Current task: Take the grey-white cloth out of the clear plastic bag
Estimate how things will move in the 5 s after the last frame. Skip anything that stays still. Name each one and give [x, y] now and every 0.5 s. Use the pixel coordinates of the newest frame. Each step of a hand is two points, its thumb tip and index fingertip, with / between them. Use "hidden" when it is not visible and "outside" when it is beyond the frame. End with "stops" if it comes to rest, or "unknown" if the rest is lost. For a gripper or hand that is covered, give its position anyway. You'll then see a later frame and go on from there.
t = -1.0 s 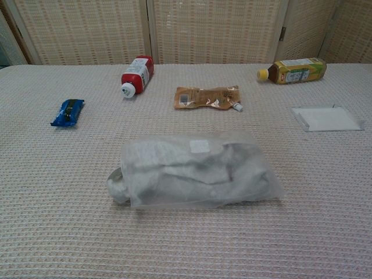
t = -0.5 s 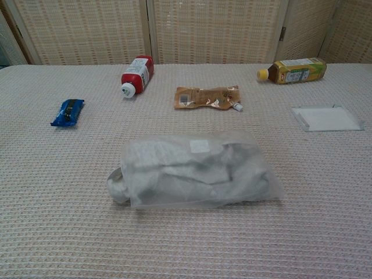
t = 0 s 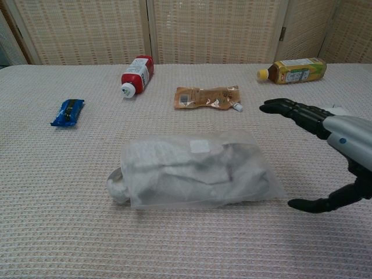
grey-white cloth: [189, 172] [189, 172] [177, 153] [178, 148] [178, 148] [178, 148] [178, 148] [178, 148] [178, 148] [178, 147] [175, 147]
clear plastic bag: [199, 170] [199, 170] [181, 151] [183, 144] stops
left robot hand: outside outside outside outside outside [76, 201]/[85, 172] [110, 202]/[119, 172] [132, 201]/[139, 175] [138, 194]/[141, 179] [130, 183]/[133, 175] [111, 177]/[114, 170]
right robot hand: [289, 203]/[261, 108] [228, 206]/[201, 131] [217, 161]/[197, 98] [227, 135]/[216, 71] outside outside outside outside outside outside [355, 130]/[347, 100]

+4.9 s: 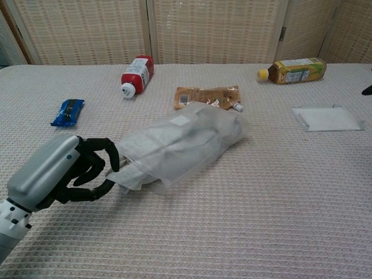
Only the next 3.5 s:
grey-white cloth: [176, 146] [170, 149] [168, 149] [167, 148] [157, 149] [116, 156] [100, 161] [100, 162]
clear plastic bag: [183, 144] [177, 148] [175, 148] [176, 147] [192, 142] [261, 128] [298, 135] [303, 144]
left robot hand: [113, 178]/[116, 170] [101, 175]/[104, 167] [95, 169]/[98, 161] [91, 163]/[94, 155] [82, 158]/[85, 150] outside outside outside
right robot hand: [371, 125]/[363, 93] [292, 142]/[292, 120] [249, 135]/[252, 118] [239, 132]/[242, 123] [258, 124]/[261, 117] [335, 102]/[338, 95] outside outside

